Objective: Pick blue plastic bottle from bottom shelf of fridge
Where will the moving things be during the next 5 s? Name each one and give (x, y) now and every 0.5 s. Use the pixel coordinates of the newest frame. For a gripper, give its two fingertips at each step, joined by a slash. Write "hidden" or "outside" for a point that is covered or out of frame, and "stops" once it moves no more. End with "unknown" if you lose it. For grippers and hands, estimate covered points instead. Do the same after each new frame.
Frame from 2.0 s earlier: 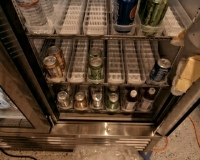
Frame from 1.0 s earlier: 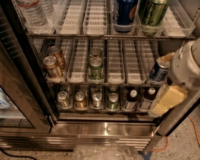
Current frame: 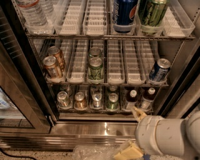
robot gripper with yellow fingers: (133, 108)/(113, 158) (131, 107)/(108, 155) (130, 106)/(105, 151) (130, 100)/(102, 140) (138, 92)/(103, 121) (149, 93)/(111, 117) (152, 91)/(112, 115) (149, 96)/(109, 116) (146, 102)/(106, 117) (137, 106)/(96, 120) (140, 110)/(101, 115)

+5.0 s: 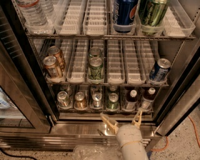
robot gripper with yellow fingers: (140, 110)/(101, 115) (148, 109)/(109, 110) (147, 111)/(109, 111) (147, 114)/(111, 113) (147, 116)/(112, 120) (146, 115)/(114, 116) (143, 113)/(117, 113) (138, 112)/(122, 112) (142, 113)/(117, 113) (143, 111)/(116, 112) (142, 108)/(116, 110)

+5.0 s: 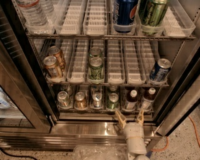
dark drink bottle with white cap: (131, 101) (130, 99) (130, 98) (130, 98) (130, 98) (131, 98) (132, 98) (133, 99) stops
robot gripper with yellow fingers: (142, 108)/(116, 110) (138, 100)/(120, 100) (138, 97)/(120, 97) (137, 96)/(121, 95) (137, 97)/(122, 96) (139, 96)/(123, 95) (139, 96)/(123, 94) (140, 97)/(124, 95) (141, 97)/(125, 94) (142, 96)/(126, 94) (142, 94)/(124, 94)

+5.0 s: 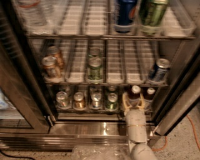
dark drink bottle with white cap: (134, 98) (134, 98) (134, 98) (133, 101) (133, 101) (133, 102) (135, 104) (137, 105) (140, 103) (137, 106) (136, 105)
second dark drink bottle with white cap: (128, 92) (129, 93) (129, 94) (129, 96) (130, 96) (130, 97) (130, 98) stops
robot gripper with yellow fingers: (142, 94)/(124, 94) (141, 95)/(124, 95) (141, 95)/(124, 96) (141, 98)/(124, 99) (140, 98)/(123, 100) (140, 99)/(123, 102) (143, 102)/(125, 105) (145, 102)/(127, 107) (149, 102)/(130, 106) (146, 103)/(127, 110) (145, 102)/(127, 111)

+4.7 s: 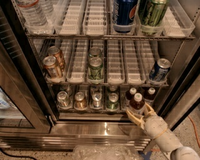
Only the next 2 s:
dark drink bottle with white cap: (137, 106) (136, 105) (135, 107) (134, 111) (133, 115)
robot gripper with yellow fingers: (146, 103)/(127, 110) (144, 101)/(127, 111) (143, 101)/(127, 116) (141, 104)/(127, 121) (139, 106)/(127, 127)

